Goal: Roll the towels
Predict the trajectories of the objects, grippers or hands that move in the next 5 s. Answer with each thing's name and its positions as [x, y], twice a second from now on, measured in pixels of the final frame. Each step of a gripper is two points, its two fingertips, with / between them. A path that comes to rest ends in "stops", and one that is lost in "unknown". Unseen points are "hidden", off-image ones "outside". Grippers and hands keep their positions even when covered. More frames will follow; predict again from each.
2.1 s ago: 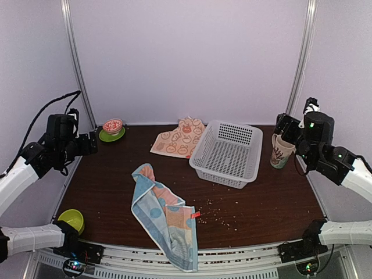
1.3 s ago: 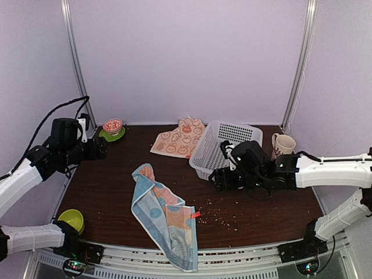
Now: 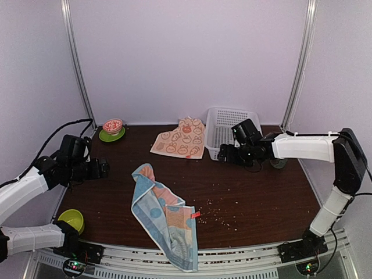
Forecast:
blue polka-dot towel: [166, 217] [166, 217] [166, 217] [167, 218] [181, 220] [194, 216] [239, 167] [231, 193] [215, 205] [199, 217] [198, 219]
robot's left gripper: [89, 170]/[109, 167] [91, 177]/[110, 172] [91, 179]/[110, 174] [91, 180]/[110, 176] [122, 170]/[140, 171] [135, 170]/[153, 176] [106, 147]/[127, 148] [130, 171]/[148, 174] [93, 142]/[110, 141] [114, 167]/[132, 170] [143, 189]/[157, 196]
robot's right gripper: [217, 157]/[236, 160] [198, 207]/[210, 203] [188, 213]/[199, 210] [193, 210]/[193, 210] [227, 218]/[227, 218] [238, 207]/[238, 207] [236, 143]/[236, 143] [237, 187]/[237, 187] [209, 94]/[209, 94] [242, 178]/[242, 178] [257, 185]/[257, 185]

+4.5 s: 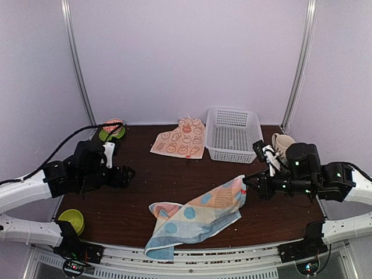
blue polka-dot towel: [198, 218] [198, 219] [198, 219] [195, 217] [192, 215] [190, 211] [187, 197] [188, 191] [187, 192] [187, 196] [187, 197]
robot's left gripper: [117, 169]/[135, 173] [144, 189]/[158, 196] [151, 203]/[162, 207] [155, 189]/[155, 190] [107, 151]/[107, 151] [131, 169]/[131, 169] [135, 167]/[135, 167] [134, 159]/[135, 159] [127, 174]/[128, 174] [126, 181]/[126, 181] [131, 167]/[131, 167]
robot's right gripper: [244, 180]/[244, 180] [258, 185]/[258, 185] [262, 184]/[262, 184] [265, 168]/[265, 168] [282, 150]/[282, 150] [256, 172]/[256, 172] [249, 173]/[249, 173] [246, 157]/[246, 157] [249, 170]/[249, 170] [249, 178]/[249, 178] [252, 170]/[252, 170]

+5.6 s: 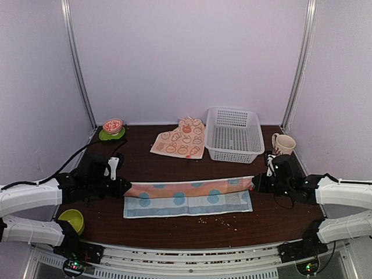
robot's left gripper: [130, 185]/[130, 185] [126, 193]/[136, 195] [120, 183]/[133, 185] [140, 192]/[145, 192] [136, 200]/[140, 200] [130, 193]/[139, 193] [127, 207]/[135, 207] [142, 178]/[150, 178] [145, 179]/[153, 179] [146, 180]/[154, 181] [147, 181]/[155, 182]
robot's right gripper: [253, 180]/[253, 180] [251, 188]/[260, 189] [248, 180]/[260, 182] [237, 182]/[244, 184] [240, 181]/[249, 185] [235, 181]/[245, 184] [243, 201]/[254, 204] [250, 199]/[261, 206] [248, 206]/[257, 212] [249, 206]/[257, 208] [255, 206]/[265, 208]

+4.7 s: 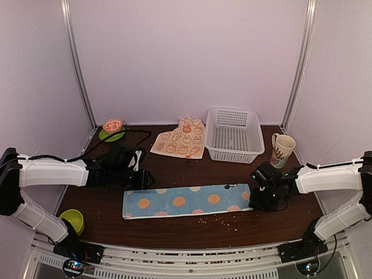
blue polka-dot towel: [188, 201] [193, 202] [193, 202] [193, 202] [193, 202] [193, 202] [193, 202] [193, 202] [195, 203] [200, 199] [191, 200]
robot's left gripper: [147, 181]/[155, 181] [148, 181]/[156, 182] [150, 182]/[158, 182] [150, 185]/[158, 185] [150, 186]/[158, 186] [151, 186]/[158, 187] [152, 185]/[159, 186] [153, 184]/[161, 185] [153, 186]/[160, 187] [153, 191]/[160, 191] [148, 188]/[155, 188]
robot's right gripper: [250, 206]/[258, 208] [247, 194]/[259, 197] [240, 199]/[250, 200] [251, 194]/[261, 195] [235, 189]/[248, 190] [250, 203]/[261, 209] [250, 205]/[259, 210] [252, 208]/[255, 210] [257, 206]/[258, 206] [261, 182]/[262, 182] [224, 181]/[224, 181]

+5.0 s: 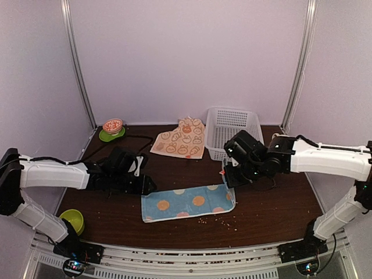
blue polka-dot towel: [192, 199] [181, 203] [179, 204] [177, 204] [175, 204] [174, 206] [173, 207] [173, 207] [173, 207] [173, 207] [171, 205]
robot's left gripper: [149, 188]/[156, 188] [133, 192]/[140, 192] [127, 193]/[135, 193] [125, 196]/[133, 196] [125, 196]/[133, 196] [124, 198]/[132, 198] [124, 198]/[132, 198] [136, 198]/[144, 198] [141, 209]/[150, 207] [143, 210]/[146, 210] [143, 204]/[143, 204]
robot's right gripper: [228, 179]/[228, 179] [182, 191]/[183, 191] [171, 198]/[172, 198] [166, 200]/[166, 199] [158, 198]/[159, 197] [154, 206]/[155, 206] [139, 212]/[156, 205] [200, 193]/[213, 193] [193, 192]/[205, 192] stops

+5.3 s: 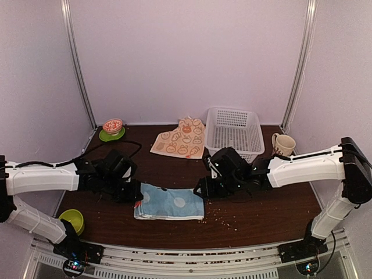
blue polka-dot towel: [169, 203] [165, 203] [170, 204] [180, 205] stops
robot's left gripper: [141, 197]/[142, 197] [137, 199]/[137, 199] [136, 200]/[136, 200] [148, 200]/[148, 200] [153, 198]/[153, 198] [149, 200]/[150, 201] [142, 185]/[154, 187] [162, 199]/[162, 199] [159, 204]/[159, 204] [158, 204]/[158, 204] [154, 199]/[156, 199]
robot's right gripper: [194, 192]/[204, 192] [193, 199]/[205, 200] [194, 204]/[195, 204] [211, 202]/[211, 202] [216, 205]/[225, 204] [204, 196]/[213, 196] [198, 203]/[205, 203] [204, 217]/[211, 217] [196, 191]/[204, 192] [202, 194]/[210, 196] [211, 194]/[221, 196]

